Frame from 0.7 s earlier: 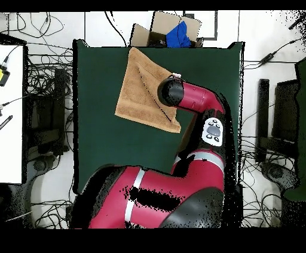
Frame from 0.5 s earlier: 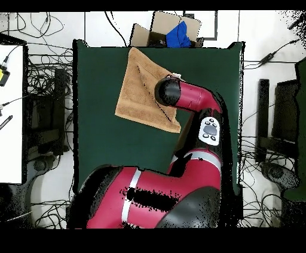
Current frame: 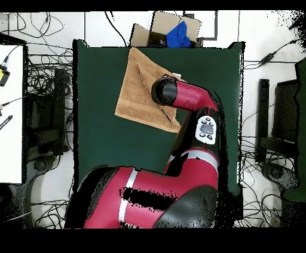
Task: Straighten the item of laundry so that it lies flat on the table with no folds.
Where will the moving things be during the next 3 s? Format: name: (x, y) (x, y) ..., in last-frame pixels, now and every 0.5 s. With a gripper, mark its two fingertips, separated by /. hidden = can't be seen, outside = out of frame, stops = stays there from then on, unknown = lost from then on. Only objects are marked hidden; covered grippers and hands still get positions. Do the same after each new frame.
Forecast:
tan towel: (151, 94) (151, 94) (151, 94) (153, 92) (157, 91) stops
gripper: (174, 82)/(174, 82) (174, 82)/(174, 82) (174, 82)/(174, 82) (176, 77)/(176, 77) (185, 69)/(185, 69) (188, 67)/(188, 67) (188, 66)/(188, 66)

